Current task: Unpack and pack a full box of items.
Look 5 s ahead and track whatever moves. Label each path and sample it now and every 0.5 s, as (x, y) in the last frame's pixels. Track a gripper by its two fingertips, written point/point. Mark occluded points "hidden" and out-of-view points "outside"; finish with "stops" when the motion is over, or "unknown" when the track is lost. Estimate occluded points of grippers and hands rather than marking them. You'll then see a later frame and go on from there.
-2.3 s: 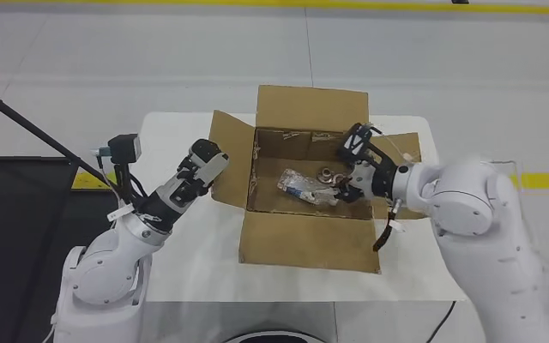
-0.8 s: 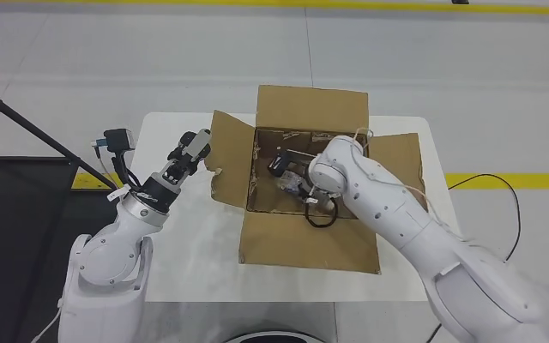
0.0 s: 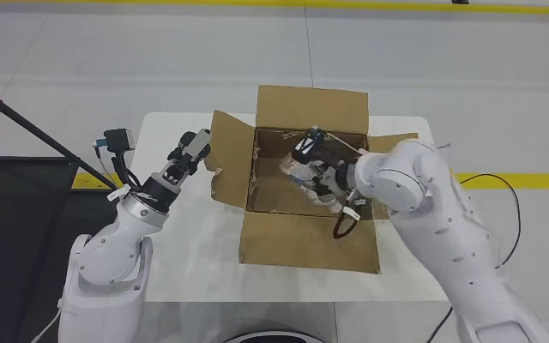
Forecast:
clear plastic bottle: (309, 182) (317, 175) (319, 169) (419, 150) (447, 181) (434, 184) (428, 187) stops
robot's right gripper: (304, 182)/(310, 175) (313, 177)/(320, 169) (315, 170)/(323, 163) (429, 143)/(438, 144) (440, 182)/(448, 184) (426, 183)/(433, 186) (414, 178)/(443, 187) (427, 158)/(471, 168) (383, 145)/(440, 127) (310, 180)/(345, 152) (308, 173)/(328, 161)

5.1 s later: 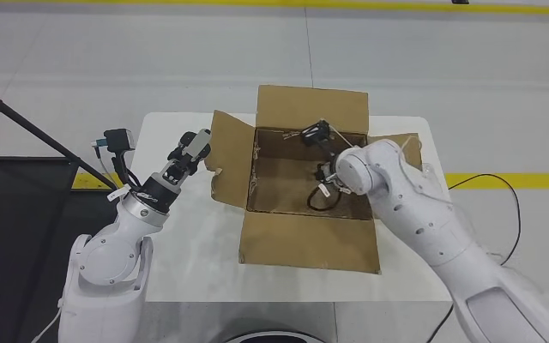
robot's right gripper: (309, 173)/(330, 162) (313, 175)/(332, 167) (313, 176)/(331, 169) (307, 173)/(326, 164) (307, 176)/(333, 162) (301, 179)/(338, 155) (311, 174)/(325, 164) (310, 175)/(324, 164) (309, 176)/(318, 168) (306, 176)/(313, 169) (304, 163)/(312, 154)

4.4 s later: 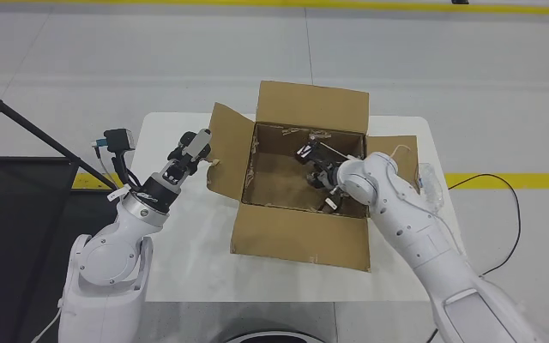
metal flange: (315, 176) (323, 168) (331, 160) (339, 152) (378, 143) (429, 176) (448, 206) (435, 225) (425, 240) stops
robot's right gripper: (309, 177)/(315, 170) (300, 166)/(307, 157) (334, 160)/(343, 150) (336, 154)/(345, 144) (380, 145)/(385, 134) (441, 167)/(451, 160) (447, 224)/(458, 221) (428, 235)/(439, 233) (421, 234)/(433, 232) (416, 219)/(469, 210) (403, 180)/(460, 150)

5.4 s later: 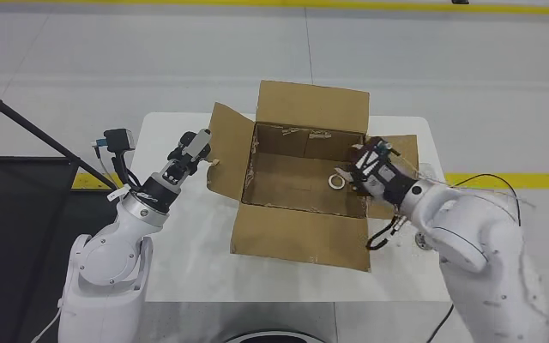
metal ring: (336, 182) hidden hidden hidden hidden hidden (336, 182) hidden hidden hidden (327, 169)
robot's right gripper: (332, 173)/(354, 148) (319, 188)/(332, 165) (317, 190)/(339, 152) (315, 190)/(340, 149) (320, 196)/(336, 153) (328, 200)/(340, 158) (332, 199)/(340, 164) (331, 199)/(338, 168) (332, 198)/(338, 174) (329, 192)/(333, 173) (321, 180)/(324, 165)

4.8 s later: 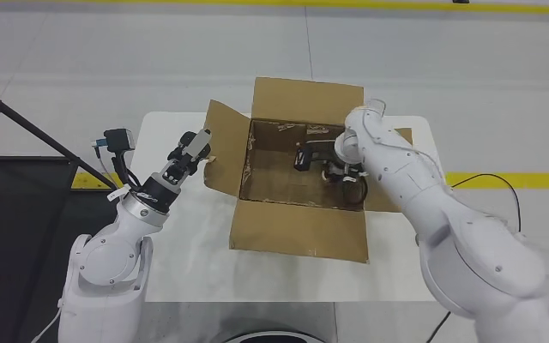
cardboard box: (303, 166) (303, 166) (303, 166) (303, 166) (296, 165) (287, 163) (281, 161) stops
metal ring: (329, 175) (324, 160) (325, 160) (329, 172) (343, 170) (359, 164) (397, 177) (411, 200) (401, 218) (398, 221) (398, 223)
robot's left gripper: (198, 138)/(206, 133) (176, 136)/(189, 129) (170, 152)/(192, 134) (194, 144)/(210, 133) (205, 138)/(205, 137) (191, 137)/(191, 137) (179, 136)/(188, 128) (168, 144)/(192, 121) stops
robot's right gripper: (325, 184)/(328, 169) (317, 169)/(321, 155) (316, 165)/(321, 149) (323, 179)/(328, 163) (324, 181)/(330, 164) (338, 173)/(347, 155) (390, 176)/(404, 161) (404, 213)/(417, 198) (394, 224)/(405, 210) (391, 228)/(401, 214) (391, 231)/(401, 218)

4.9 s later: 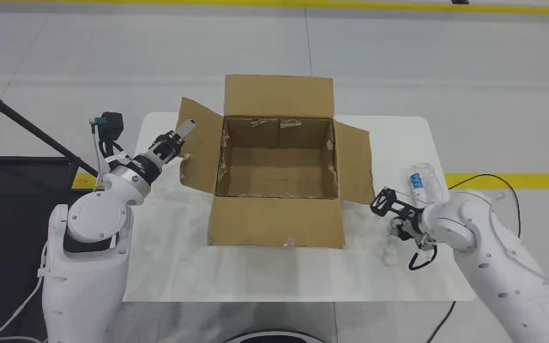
robot's left gripper: (168, 144)/(192, 121) (168, 144)/(192, 121) (166, 137)/(190, 117) (236, 152)/(278, 159) (273, 169)/(320, 184) (249, 166)/(295, 170) (209, 160)/(248, 154) (189, 164)/(223, 154) (181, 168)/(212, 157) stops
robot's right gripper: (391, 232)/(401, 218) (390, 233)/(403, 215) (387, 234)/(409, 206) (391, 217)/(430, 188) (394, 220)/(431, 192) (389, 202)/(424, 174) (393, 184)/(415, 165) (397, 171)/(413, 157) (377, 161)/(389, 161) (370, 160)/(373, 161) (370, 163)/(370, 163)

